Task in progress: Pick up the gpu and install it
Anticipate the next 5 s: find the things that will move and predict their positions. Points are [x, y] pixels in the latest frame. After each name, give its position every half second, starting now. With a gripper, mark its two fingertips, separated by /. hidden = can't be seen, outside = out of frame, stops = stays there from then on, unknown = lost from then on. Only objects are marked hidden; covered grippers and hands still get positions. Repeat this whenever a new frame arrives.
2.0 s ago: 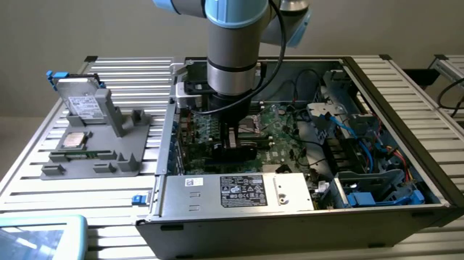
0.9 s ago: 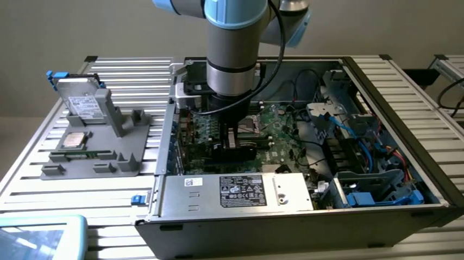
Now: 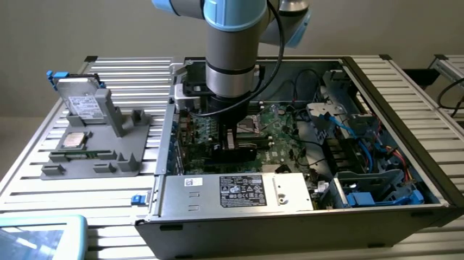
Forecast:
gripper: [223, 150]/[224, 158] [223, 150]/[224, 158] [222, 147]/[224, 160] [222, 145]/[225, 160] [222, 139]/[225, 154] [223, 133]/[225, 149] [223, 131]/[226, 146] [224, 134]/[226, 144] [224, 137]/[225, 140] [222, 139]/[222, 139] [219, 139]/[219, 139]

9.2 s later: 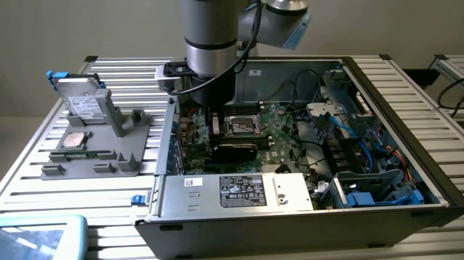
gripper: [214, 142]/[214, 143] [214, 142]/[214, 142] [215, 138]/[215, 138] [220, 137]/[220, 138] [227, 137]/[227, 138] [229, 138]/[229, 138] [229, 139]/[229, 139] [230, 141]/[230, 141] [230, 142]/[230, 143] [230, 143]/[230, 143] [229, 139]/[229, 139]

